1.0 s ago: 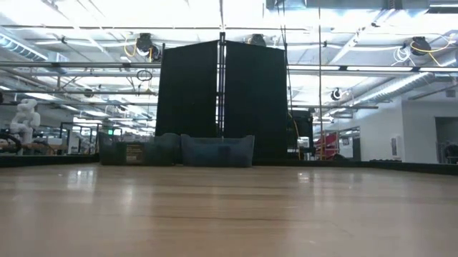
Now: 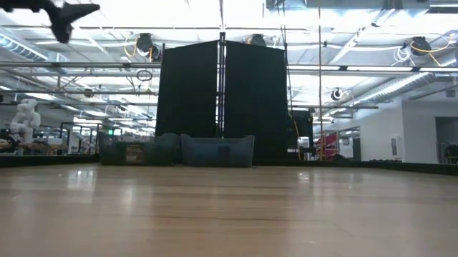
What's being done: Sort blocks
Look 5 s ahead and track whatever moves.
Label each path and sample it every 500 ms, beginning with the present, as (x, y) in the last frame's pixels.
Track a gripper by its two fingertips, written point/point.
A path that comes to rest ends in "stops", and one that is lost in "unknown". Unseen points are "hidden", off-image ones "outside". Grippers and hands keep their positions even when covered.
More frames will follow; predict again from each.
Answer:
robot's left gripper: (102, 1)/outside (127, 28)/(116, 2) (123, 37)/(110, 11) (118, 53)/(103, 27) (116, 53)/(99, 27) (114, 52)/(95, 25) stops
robot's right gripper: outside outside outside outside (439, 24)/(436, 26) (417, 37)/(415, 38) (416, 48)/(413, 49) stops

